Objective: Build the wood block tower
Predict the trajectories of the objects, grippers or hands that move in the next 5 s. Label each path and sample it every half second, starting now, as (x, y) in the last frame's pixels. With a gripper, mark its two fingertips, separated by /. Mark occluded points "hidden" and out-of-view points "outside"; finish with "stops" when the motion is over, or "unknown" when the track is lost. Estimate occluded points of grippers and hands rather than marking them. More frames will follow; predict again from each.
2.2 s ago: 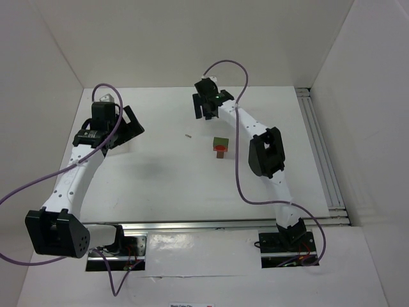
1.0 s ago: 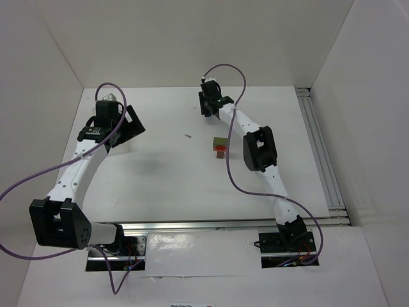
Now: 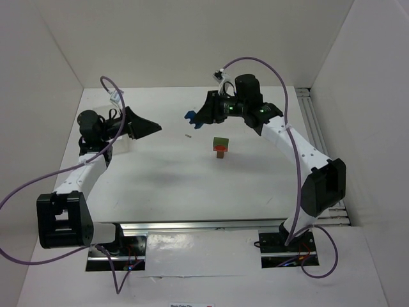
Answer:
blue notched wood block: (194, 120) (182, 132) (179, 137) (178, 139) (178, 139) (176, 137) (168, 140) (157, 166) (162, 176) (170, 182) (172, 181)
robot's left gripper: (159, 125)/(161, 127) (166, 125)/(166, 128) (173, 131)/(171, 137) (173, 132)/(171, 138) (174, 135)/(173, 140) (174, 136)/(172, 138) (164, 135)/(166, 132) (150, 169)/(154, 162) (156, 183)/(160, 176) (164, 184)/(171, 175) (159, 173)/(173, 158)
robot's right gripper: (192, 119)/(197, 118) (181, 132)/(184, 130) (178, 137)/(181, 135) (176, 139)/(179, 137) (176, 139)/(179, 137) (175, 140)/(178, 138) (179, 137)/(192, 130) (204, 124)/(225, 120) (210, 131)/(231, 127) (209, 132)/(231, 128) (196, 146)/(219, 143)

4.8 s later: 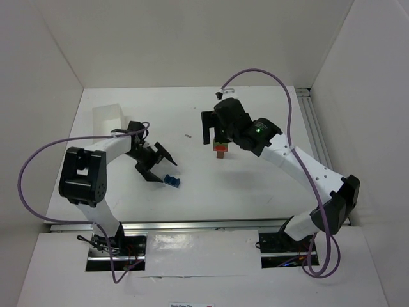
blue notched wood block: (172, 181) (172, 181) hidden hidden hidden hidden hidden hidden hidden hidden (223, 131)
robot's left gripper: (163, 181)/(176, 165) (127, 152)/(144, 139) (114, 151)/(132, 136) (114, 151)/(132, 138) (116, 152)/(134, 139) (116, 152)/(134, 139) (118, 154)/(136, 141) (117, 154)/(136, 141) (115, 154)/(133, 141) stops
robot's right gripper: (205, 135)/(227, 132) (176, 181)/(198, 180) (161, 179)/(182, 183) (160, 180)/(181, 185) (163, 178)/(182, 182) (163, 178)/(181, 182) (165, 178)/(181, 181) (170, 177)/(186, 177) (195, 132)/(212, 133) (212, 126)/(229, 127) (216, 129)/(232, 130)

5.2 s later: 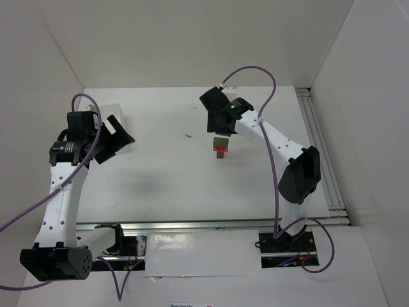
blue notched wood block: (223, 131) (224, 133) (223, 135) (222, 136) (221, 136) stops
robot's right gripper: (216, 129)/(233, 130) (218, 131)/(234, 132) (216, 133)/(232, 134) (215, 134)/(231, 135) (215, 134)/(231, 135) (214, 136)/(230, 136) (214, 136)/(230, 137) (214, 136)/(230, 137) (214, 137)/(230, 138) (212, 137)/(233, 138) (213, 126)/(235, 127)

